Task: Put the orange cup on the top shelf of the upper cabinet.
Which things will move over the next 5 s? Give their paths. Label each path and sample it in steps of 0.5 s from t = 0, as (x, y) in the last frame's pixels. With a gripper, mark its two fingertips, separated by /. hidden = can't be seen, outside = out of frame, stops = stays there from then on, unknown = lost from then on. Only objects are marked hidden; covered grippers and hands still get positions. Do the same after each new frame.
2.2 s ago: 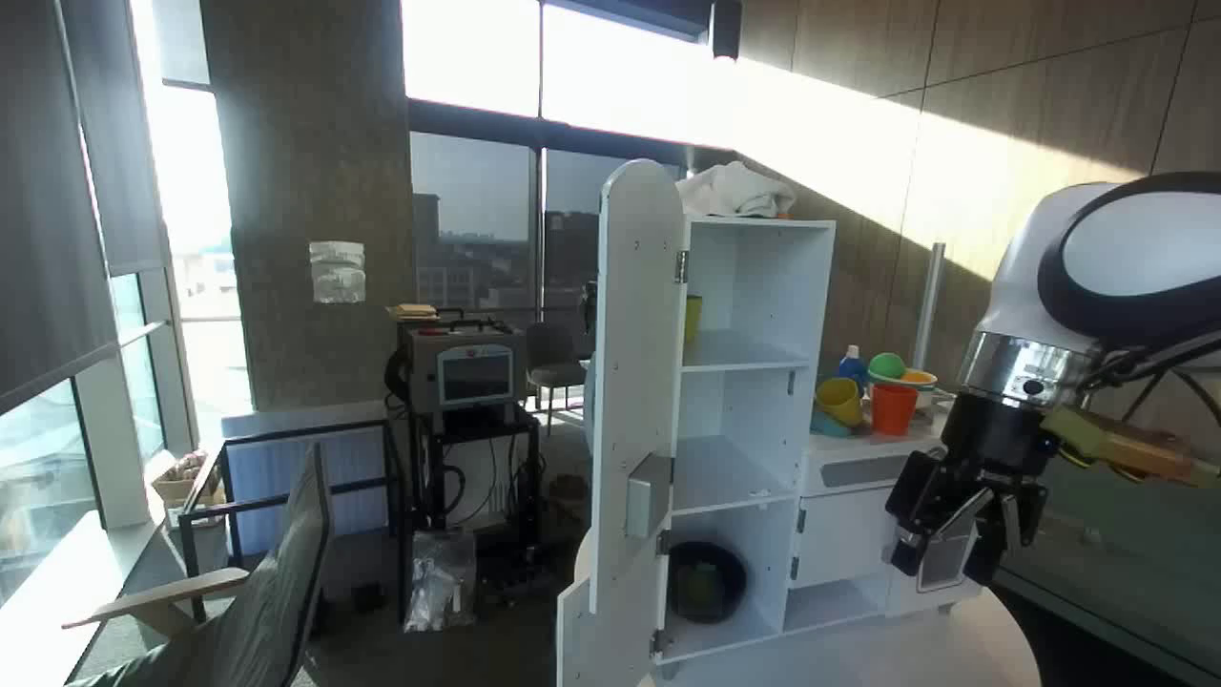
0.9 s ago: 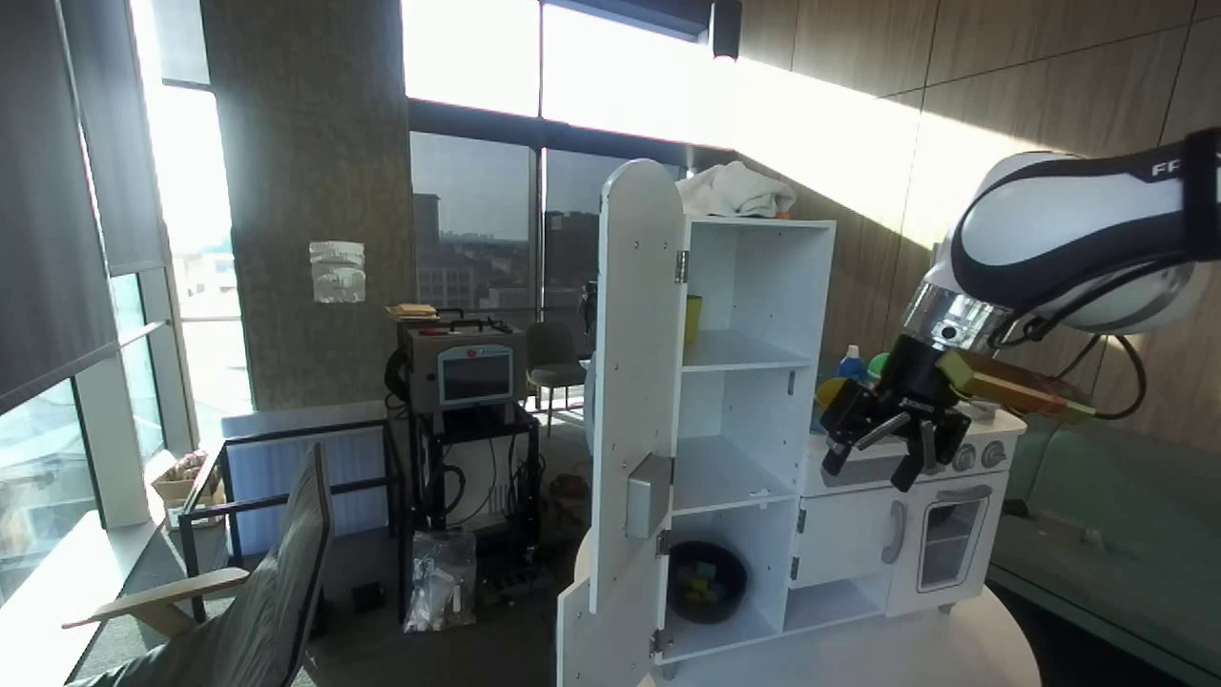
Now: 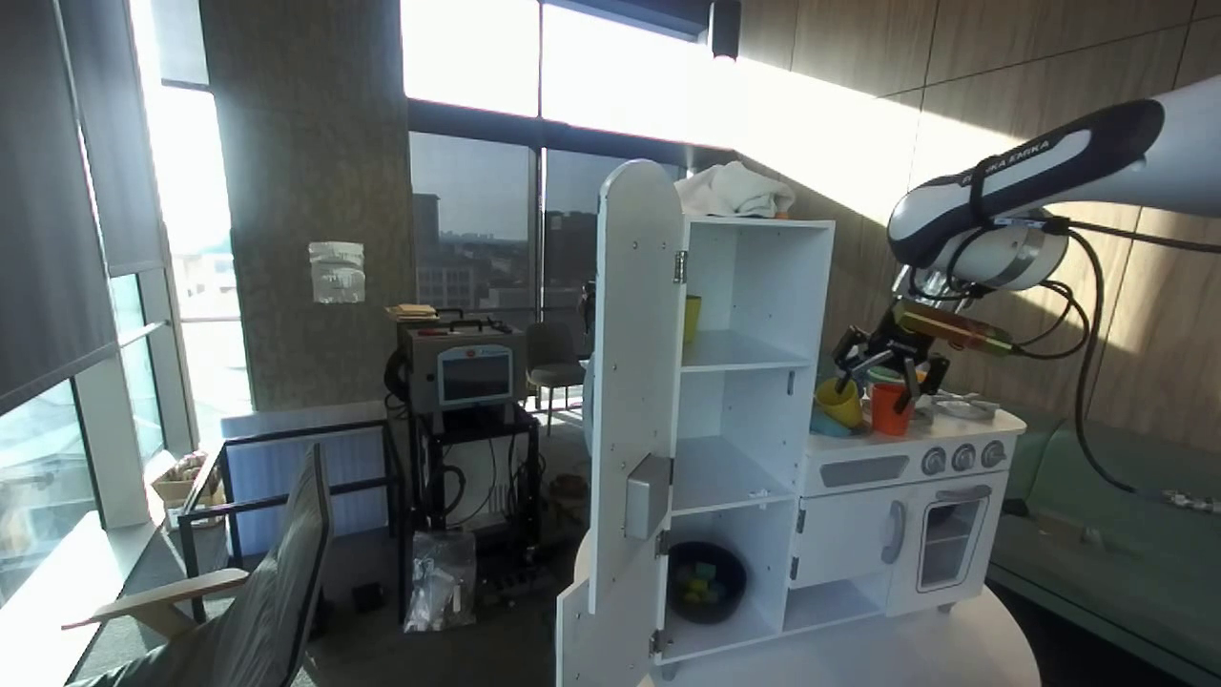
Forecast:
gripper: (896, 411)/(841, 394) (904, 392)/(853, 377) (897, 383)/(849, 366) (910, 373)/(861, 361) (930, 344)/(878, 341) (934, 354)/(881, 350) (947, 381)/(892, 375) (937, 400)/(883, 390) (943, 395)/(890, 382) (945, 406)/(892, 393) (944, 414)/(899, 402)

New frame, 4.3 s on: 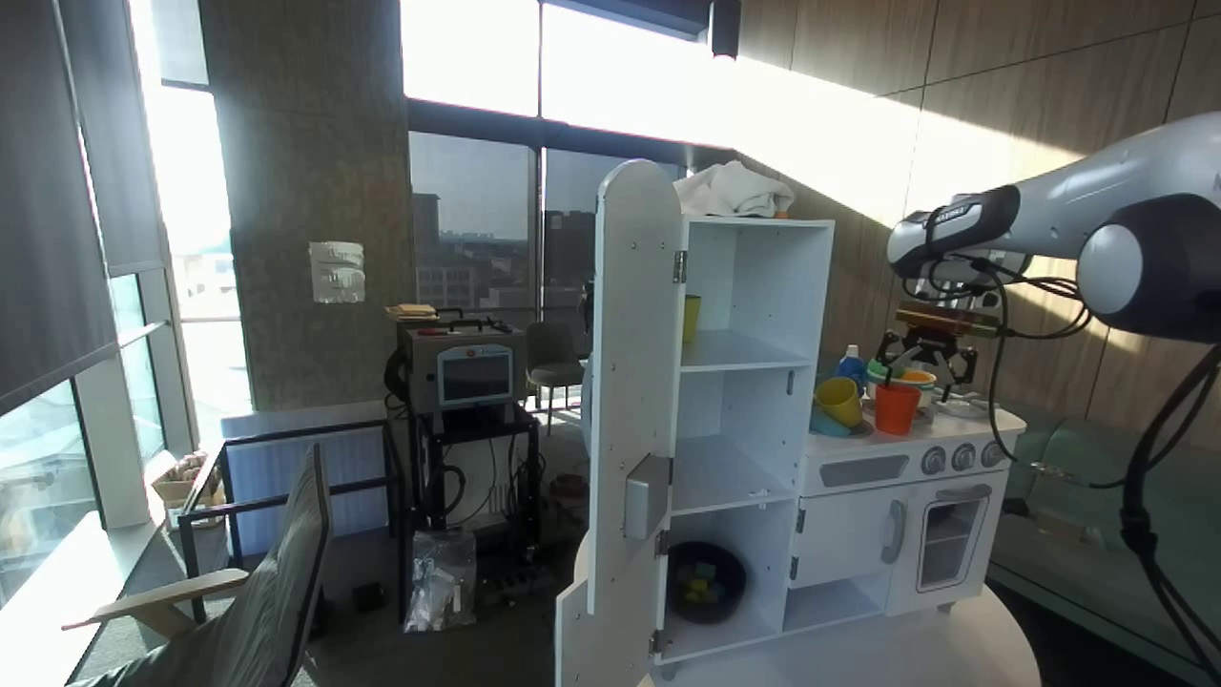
orange cup: (895, 406) (893, 406) (892, 406) (891, 404) (914, 367) (913, 359) (887, 360) (857, 363) (823, 359) (770, 321) (746, 318)
gripper: (943, 400)/(891, 387) (949, 412)/(897, 399) (924, 417)/(900, 409) (906, 428)/(903, 426) (930, 388)/(926, 386) (933, 374)/(928, 372) (946, 413)/(940, 411) (933, 438)/(927, 436) (835, 385)/(830, 382) (779, 346)/(775, 344) (751, 332)/(748, 329)

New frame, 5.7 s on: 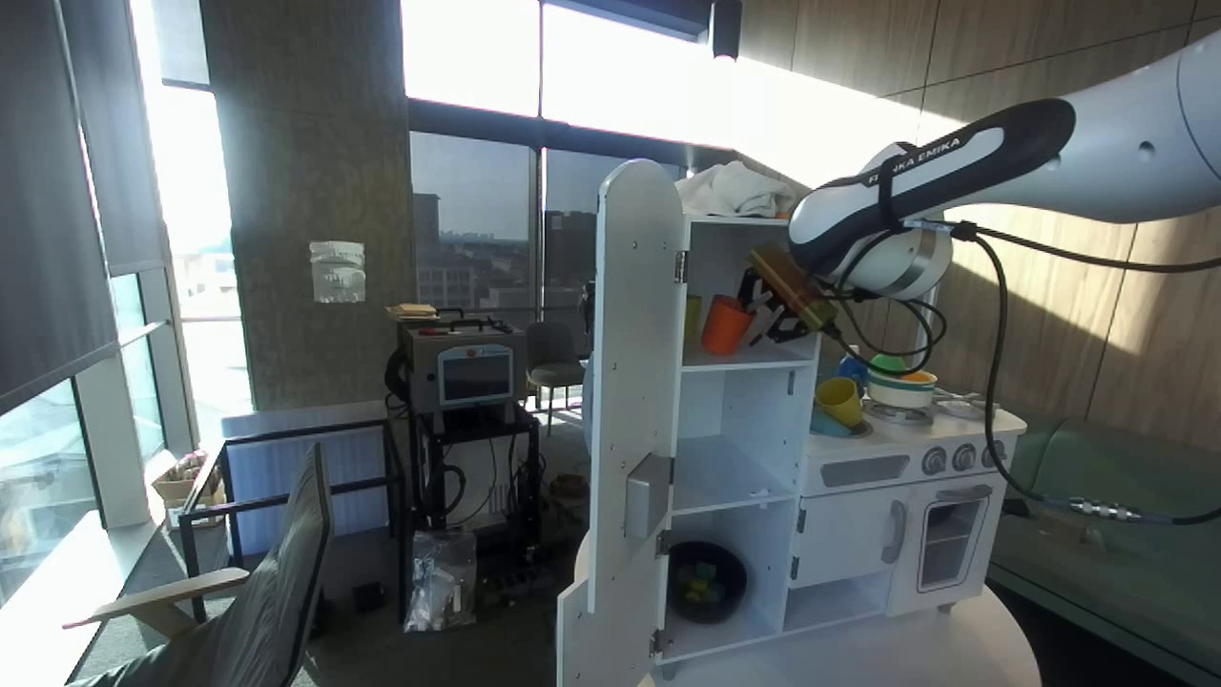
gripper: (752, 343)/(738, 327) (764, 342)/(734, 305) (765, 332)/(735, 290) (798, 358)/(758, 320) (778, 370)/(732, 336) (785, 342)/(737, 314) (782, 352)/(733, 326) (775, 345)/(726, 321) (775, 341)/(727, 320) (763, 343)/(717, 320) (758, 336)/(714, 311)

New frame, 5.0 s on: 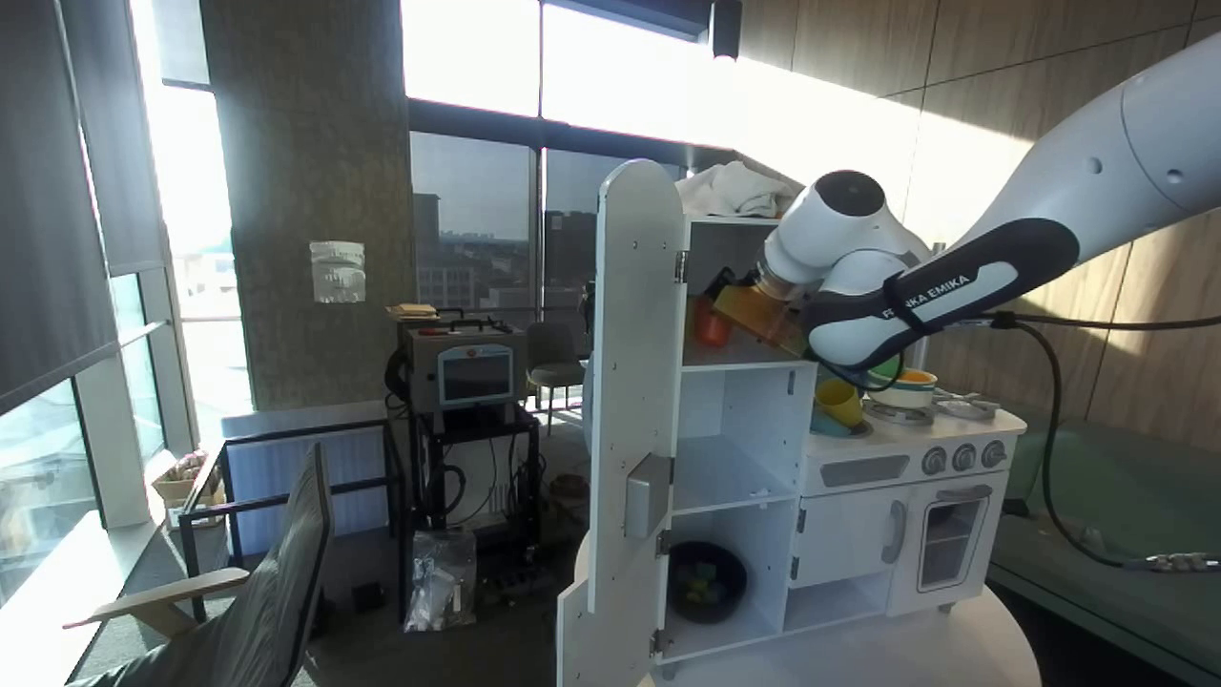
orange cup: (712, 321) (710, 321) (718, 322) (728, 322) (737, 324) stops
gripper: (758, 336)/(714, 311) (755, 343)/(713, 318) (759, 343)/(715, 320) (763, 343)/(718, 322) (766, 352)/(722, 325) (787, 347)/(746, 309) (875, 340)/(831, 301) (903, 371)/(861, 336) (884, 387)/(844, 357) (888, 387)/(847, 358) (949, 373)/(895, 354)

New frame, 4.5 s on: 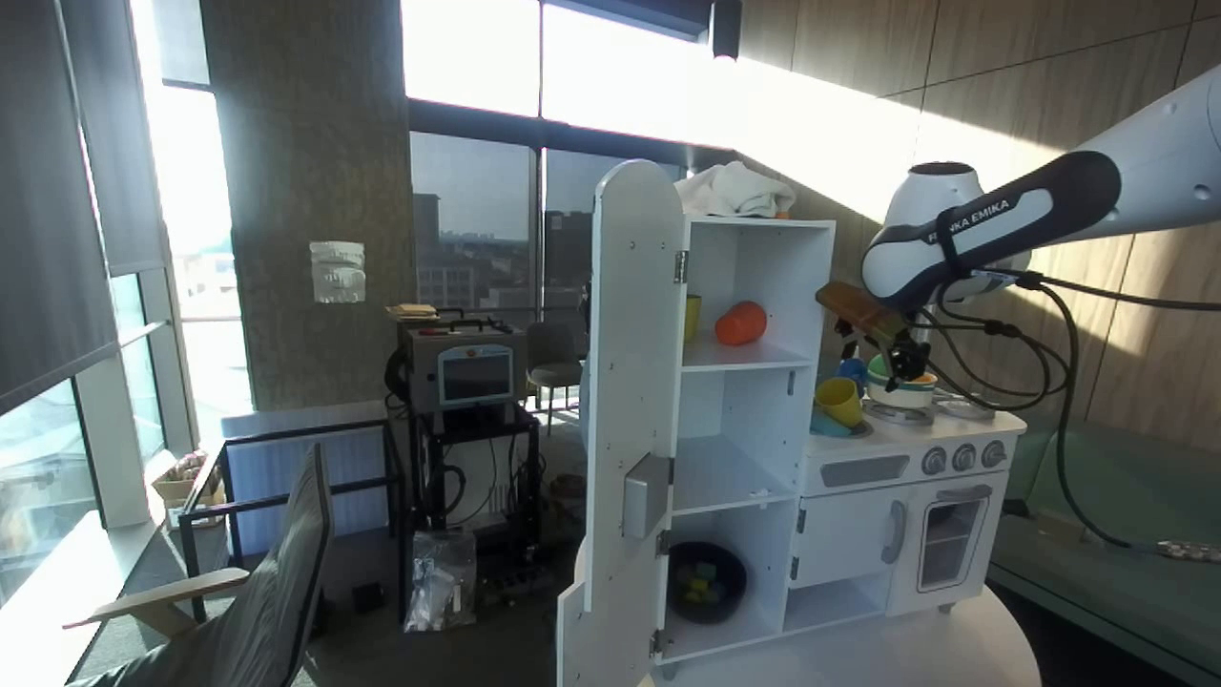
gripper: (890, 387)/(848, 358) (953, 371)/(899, 353) (943, 362)/(889, 352) (922, 368)/(870, 362) (924, 377)/(871, 377) (912, 387)/(860, 388) (886, 389)/(836, 386) (879, 384)/(830, 380) (885, 381)/(836, 376) (888, 382)/(839, 378) (897, 387)/(847, 383)

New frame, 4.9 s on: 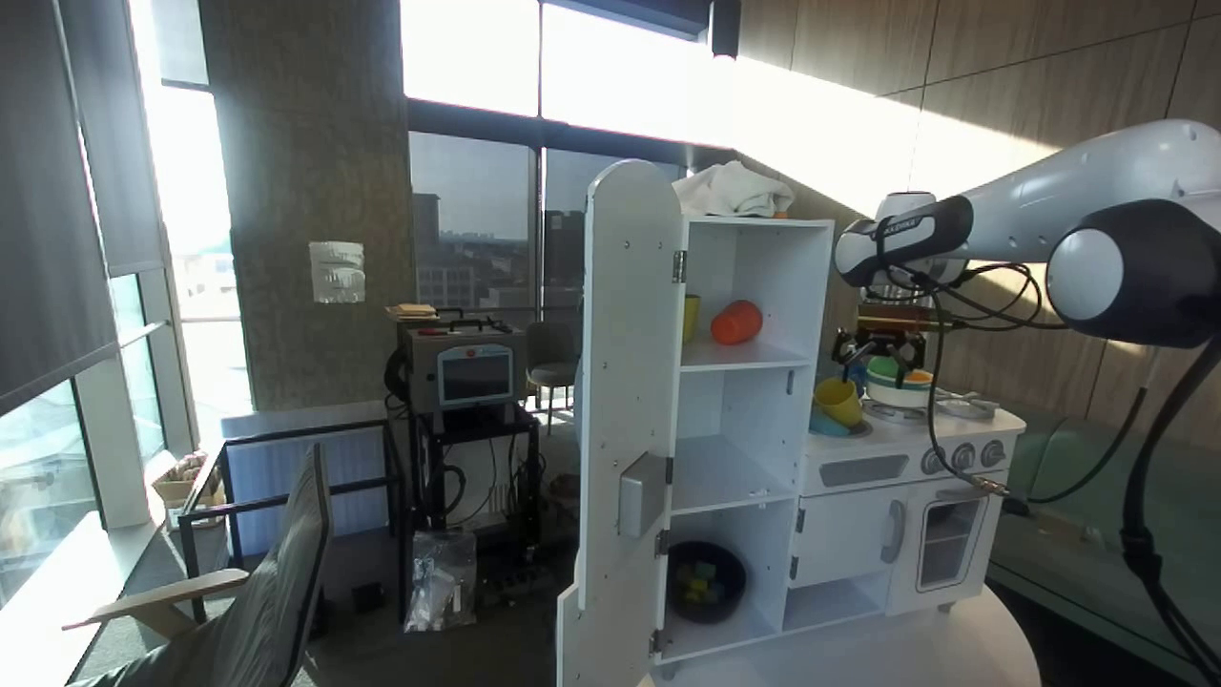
yellow cup: (839, 403) (839, 403) (839, 403) (850, 401) (862, 400) (873, 402) (874, 405) stops
gripper: (898, 386)/(848, 382) (892, 387)/(843, 383) (891, 394)/(844, 391) (884, 400)/(860, 397) (889, 401)/(883, 401) (902, 401)/(894, 400) (899, 404)/(893, 403) (906, 405)/(880, 399) (923, 406)/(873, 395) (911, 415)/(882, 408) (904, 412)/(900, 412)

